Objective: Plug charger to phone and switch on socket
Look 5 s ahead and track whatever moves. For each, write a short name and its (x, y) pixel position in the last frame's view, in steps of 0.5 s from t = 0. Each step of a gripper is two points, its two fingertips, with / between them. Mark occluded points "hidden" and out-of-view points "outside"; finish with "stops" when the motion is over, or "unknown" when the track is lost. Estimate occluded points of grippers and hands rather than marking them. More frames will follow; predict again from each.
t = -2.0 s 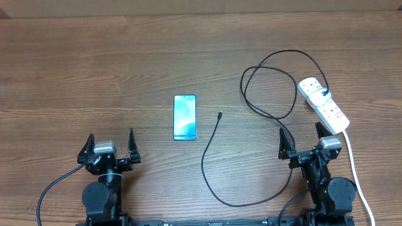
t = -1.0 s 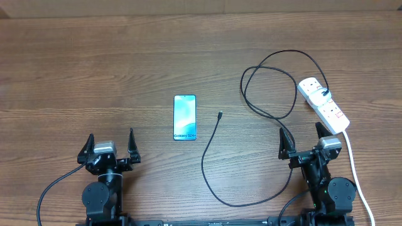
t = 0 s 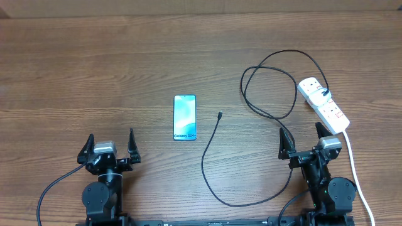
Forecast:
robot's left gripper: (94, 135)/(129, 132) (107, 131)/(139, 131) (79, 123)/(117, 130) (92, 87)/(130, 85) (166, 83)/(199, 84) (175, 91)/(210, 91) (168, 110)/(201, 106) (172, 110)/(202, 109) (170, 113)/(199, 111) stops

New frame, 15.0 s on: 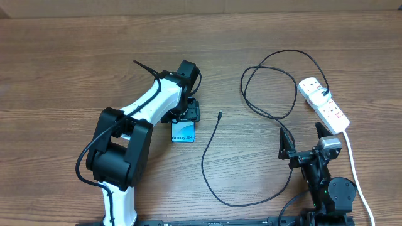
blue-screen Galaxy smartphone: (183, 120) (183, 121) (183, 122) (183, 122) (183, 122) (182, 122) (183, 119) (186, 116) (195, 114) (206, 104) (207, 90)
robot's left gripper: (172, 121)/(192, 120) (172, 122)/(192, 121) (170, 123)/(193, 122) (169, 124)/(196, 122) (171, 125)/(193, 123) (172, 124)/(192, 123) (173, 124)/(192, 122) (175, 117)/(195, 115) (187, 120)/(205, 113) (202, 109)/(213, 94) (205, 98)/(210, 79)

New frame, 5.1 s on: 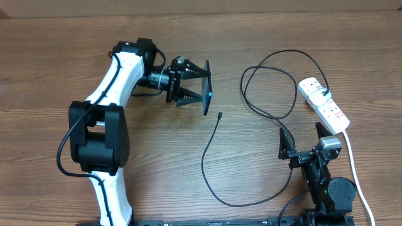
blue-screen Galaxy smartphone: (207, 88) (197, 79) stops
robot's left gripper: (204, 95)/(208, 76) (197, 88)/(197, 68) stops
robot's right gripper: (283, 129)/(316, 123) (283, 129)/(316, 123) (274, 140)/(305, 119) (291, 120)/(326, 107) (269, 106)/(291, 103) (248, 98)/(272, 98) (199, 113)/(230, 106) (190, 91)/(224, 87) (188, 91)/(216, 88) (193, 89)/(212, 88) (194, 90)/(210, 89)

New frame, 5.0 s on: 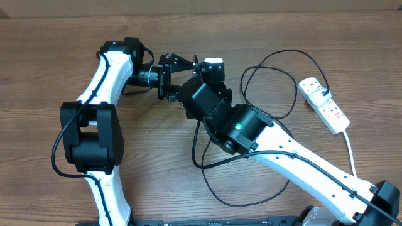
robot's left gripper: (196, 89)/(198, 69) (196, 89)/(198, 68) (196, 88)/(198, 68) (196, 89)/(198, 68) (196, 89)/(198, 68) (196, 89)/(198, 68) (196, 89)/(198, 67) (196, 91)/(197, 61) (196, 90)/(197, 61) (196, 84)/(197, 67) (196, 82)/(197, 70)
robot's right gripper: (194, 90)/(210, 89) (193, 91)/(207, 90) (195, 91)/(206, 90) (195, 88)/(204, 87) (196, 87)/(204, 87) (197, 88)/(203, 87) (200, 88)/(202, 87) stops

